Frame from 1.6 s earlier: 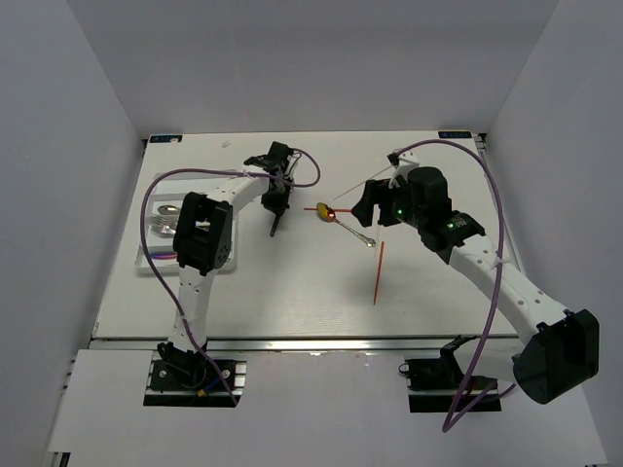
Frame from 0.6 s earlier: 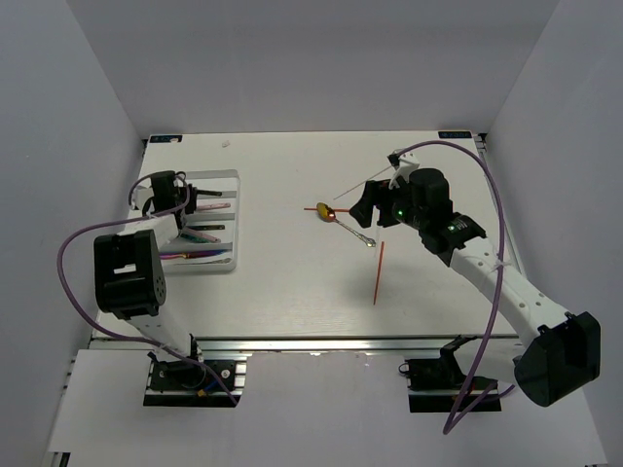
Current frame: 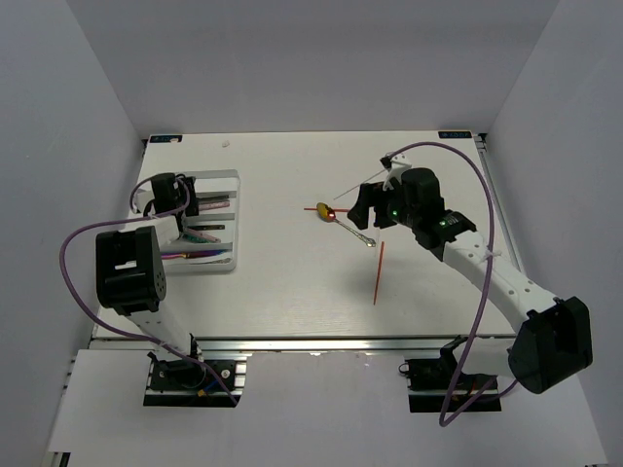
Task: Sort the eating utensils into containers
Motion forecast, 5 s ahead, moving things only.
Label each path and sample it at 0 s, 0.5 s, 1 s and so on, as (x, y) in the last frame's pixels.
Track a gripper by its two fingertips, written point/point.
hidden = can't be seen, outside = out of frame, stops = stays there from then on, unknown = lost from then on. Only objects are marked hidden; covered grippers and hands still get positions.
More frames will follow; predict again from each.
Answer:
ornate spoon with gold bowl: (346, 225) (346, 225) (344, 225) (333, 230) (300, 239) (284, 231) (243, 210) (199, 192) (198, 198) (198, 203) (198, 203)
robot's left gripper: (196, 198)/(193, 178) (188, 174)/(191, 146) (192, 189)/(210, 169) (202, 209)/(221, 192) (242, 217)/(260, 202) (257, 213)/(270, 200) (269, 206)/(269, 206) (173, 179)/(174, 178) (164, 182)/(164, 182) (164, 199)/(174, 177) (158, 180)/(176, 156)
robot's right gripper: (349, 213)/(373, 208) (346, 229)/(365, 220) (342, 233)/(354, 224) (335, 233)/(335, 233) (290, 225)/(290, 225) (277, 228)/(277, 228) (271, 222)/(274, 221) (310, 199)/(335, 193) (331, 209)/(358, 203) (338, 210)/(366, 205) (373, 248)/(391, 252)

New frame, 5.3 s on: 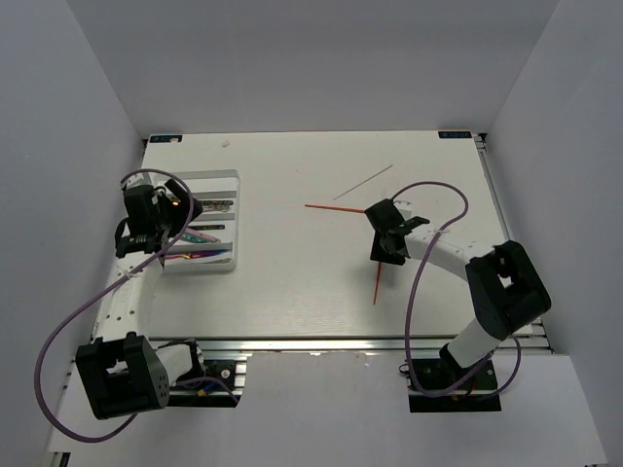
orange chopstick: (379, 273) (377, 271) (363, 252) (340, 250) (309, 236) (245, 192) (199, 180) stops
robot's left gripper: (176, 222)/(199, 203) (183, 224)/(206, 207) (283, 215)/(301, 209) (317, 215)/(333, 214) (328, 208)/(328, 208) (187, 178)/(187, 178) (167, 179)/(167, 179) (164, 183)/(162, 161) (190, 153)/(201, 128) (193, 179)/(214, 160) (194, 185)/(215, 167)
robot's right gripper: (379, 258)/(390, 260) (382, 255)/(382, 255) (361, 232)/(361, 232) (333, 226)/(333, 226) (322, 227)/(322, 227) (350, 209)/(370, 214) (353, 222)/(375, 226) (345, 214)/(367, 216) (340, 208)/(359, 202) (337, 213)/(347, 202) (338, 217)/(338, 217)

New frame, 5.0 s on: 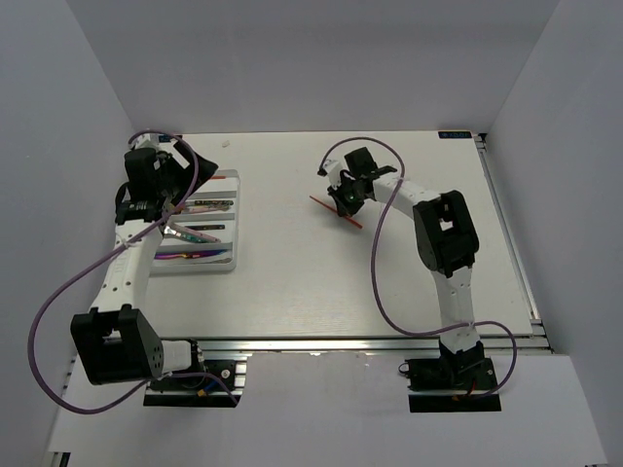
orange chopstick: (336, 212) (294, 208) (278, 221) (246, 207) (197, 179) (190, 182) stops
white chopstick: (379, 228) (379, 228) (379, 228) (379, 228) (379, 228) (379, 228) (379, 228) (378, 230) (374, 245) (344, 240) (335, 234)
robot's left gripper: (194, 184)/(215, 166) (241, 208)/(257, 193) (258, 198)/(270, 188) (259, 183)/(259, 183) (163, 163)/(163, 163) (167, 182)/(169, 162) (170, 161)/(180, 134) (210, 194)/(233, 177) (226, 200)/(249, 185) (303, 201)/(316, 197) (323, 211)/(334, 212)
robot's right gripper: (339, 215)/(339, 215) (297, 213)/(297, 213) (279, 221)/(279, 221) (283, 213)/(290, 216) (334, 203)/(355, 206) (344, 209)/(368, 212) (361, 205)/(385, 210) (382, 199)/(391, 201) (380, 210)/(380, 210) (333, 205)/(333, 205) (327, 197)/(327, 197)

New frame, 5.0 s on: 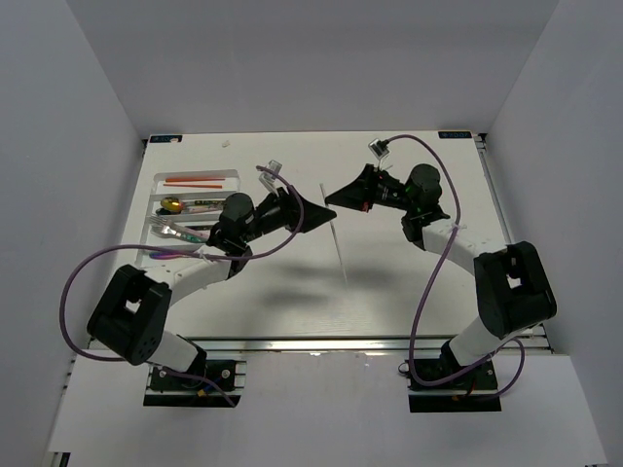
white chopstick: (334, 233) (323, 221) (215, 172) (193, 179) (194, 181) (194, 181) hidden hidden hidden (194, 181) (194, 181)
white chopstick: (363, 182) (363, 182) (363, 182) (363, 182) (363, 182) (363, 182) (363, 182) (365, 184) (377, 200) (373, 233) (358, 246)
robot's left gripper: (325, 212)/(336, 214) (340, 213)/(340, 213) (193, 159)/(193, 159) (186, 169)/(186, 169) (189, 187)/(188, 165) (195, 157)/(207, 130) (216, 191)/(238, 174) (226, 191)/(248, 175) (226, 193)/(248, 178) (241, 217)/(259, 202) (276, 227)/(289, 214)
robot's right gripper: (326, 197)/(326, 197) (324, 188)/(327, 190) (382, 182)/(394, 197) (380, 196)/(394, 210) (379, 199)/(394, 212) (373, 156)/(396, 168) (375, 155)/(399, 164) (374, 170)/(390, 173) (390, 184)/(390, 184) (368, 213)/(368, 213) (352, 218)/(352, 218)

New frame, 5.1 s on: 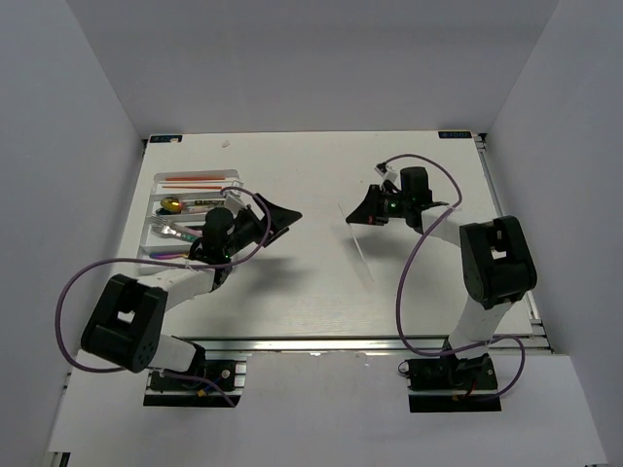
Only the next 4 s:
white chopstick: (355, 242) (336, 250) (311, 244) (240, 206) (213, 192) (191, 181) stops
robot's left gripper: (289, 226)/(301, 214) (305, 226)/(315, 217) (312, 210)/(312, 210) (182, 179)/(182, 178) (159, 182)/(159, 182) (157, 181)/(156, 168) (155, 175)/(156, 148) (139, 187)/(165, 164) (136, 237)/(170, 218)
robot's right gripper: (346, 219)/(346, 219) (318, 225)/(318, 225) (306, 226)/(306, 226) (348, 201)/(365, 206) (348, 216)/(366, 219) (347, 221)/(365, 225) (355, 217)/(376, 219) (412, 191)/(444, 194) (421, 224)/(455, 224)

